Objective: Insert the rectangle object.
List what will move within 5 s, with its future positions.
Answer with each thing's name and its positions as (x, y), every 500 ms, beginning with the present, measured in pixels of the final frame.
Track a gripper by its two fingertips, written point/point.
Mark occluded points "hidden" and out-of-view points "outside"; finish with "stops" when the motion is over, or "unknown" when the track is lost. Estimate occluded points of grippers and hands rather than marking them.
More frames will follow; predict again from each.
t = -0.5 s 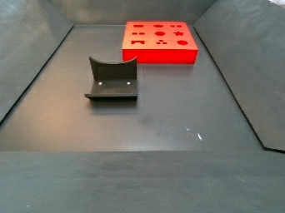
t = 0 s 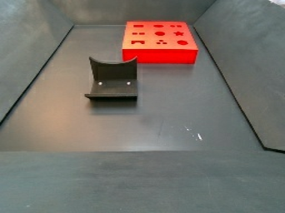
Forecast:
purple rectangular block: hidden hidden hidden (144, 2) (142, 5) (140, 8) (138, 10) (138, 12) (138, 13) (139, 14) (138, 21)
robot gripper: outside outside outside outside outside outside (139, 4)/(139, 2) (138, 6)/(138, 3) (138, 8)/(138, 5) (139, 9)/(139, 6) (137, 17)/(137, 14)

